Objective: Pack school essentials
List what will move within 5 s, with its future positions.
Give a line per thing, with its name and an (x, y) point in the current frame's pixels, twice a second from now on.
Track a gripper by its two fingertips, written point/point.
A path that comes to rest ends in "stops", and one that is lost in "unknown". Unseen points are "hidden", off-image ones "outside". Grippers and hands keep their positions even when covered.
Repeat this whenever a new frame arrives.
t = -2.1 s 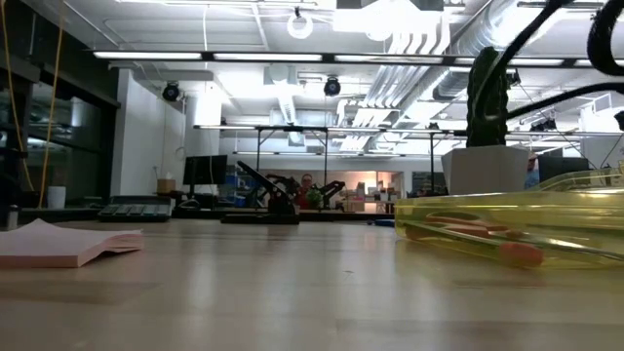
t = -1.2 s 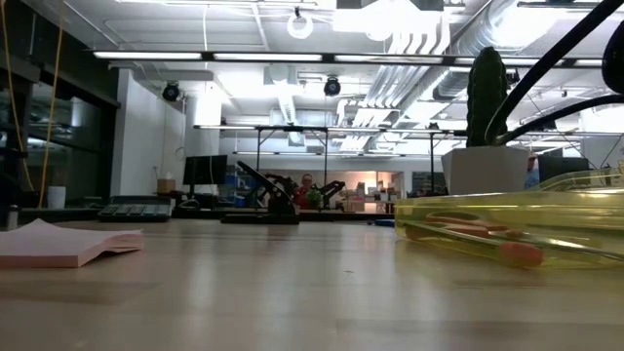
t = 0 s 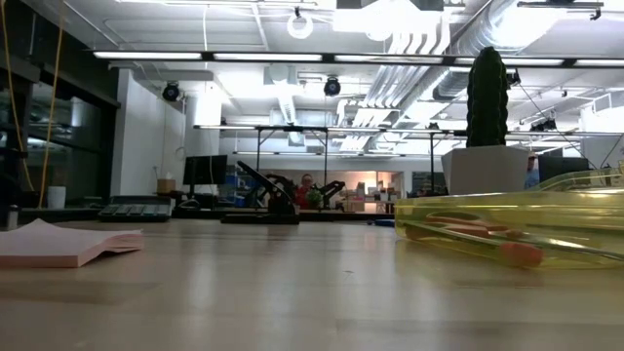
green pen: hidden hidden hidden hidden hidden hidden (529, 151) (562, 201) (570, 223) (565, 239) (565, 239)
robot's right gripper: outside outside outside outside outside (446, 39)/(446, 39) (465, 131)/(465, 131) (510, 194)/(510, 194) (519, 204)/(522, 205) (502, 170)/(518, 180) outside

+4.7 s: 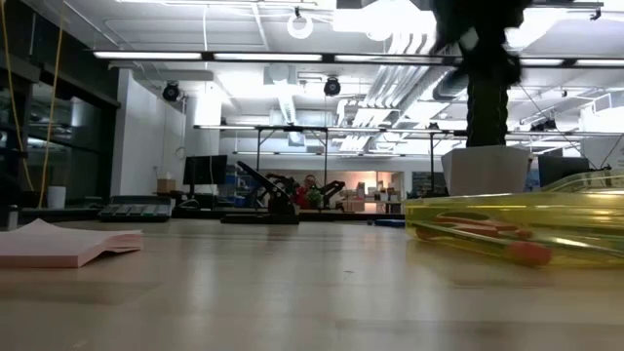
robot's right gripper: (431, 65)/(440, 87) outside outside outside outside outside outside outside outside outside outside

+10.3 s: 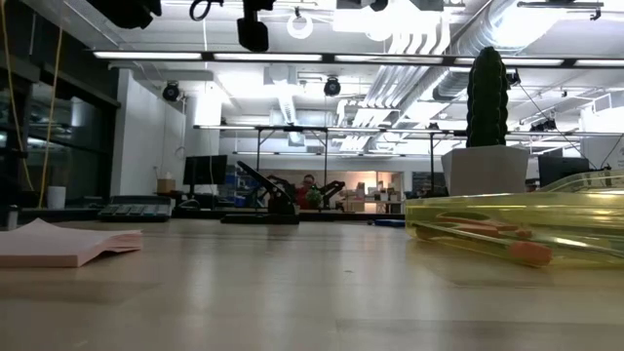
red-capped marker: hidden hidden hidden (429, 8) hidden (457, 32) (502, 138) (522, 198) (536, 213) (542, 229) (542, 229)
robot's right gripper: outside outside outside (409, 22)/(409, 22) outside outside (513, 167)/(513, 167) (516, 208)/(514, 207) (529, 197)/(516, 198) (516, 99)/(498, 119) outside

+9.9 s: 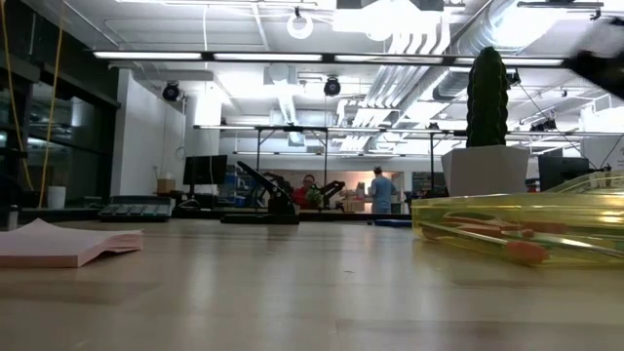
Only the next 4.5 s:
small pink eraser: hidden hidden hidden hidden (490, 158) (493, 159) (486, 203) (482, 228) stops
robot's right gripper: outside outside outside outside (484, 145)/(484, 145) (484, 160)/(484, 161) (494, 148)/(491, 166) (477, 81)/(470, 102) outside outside

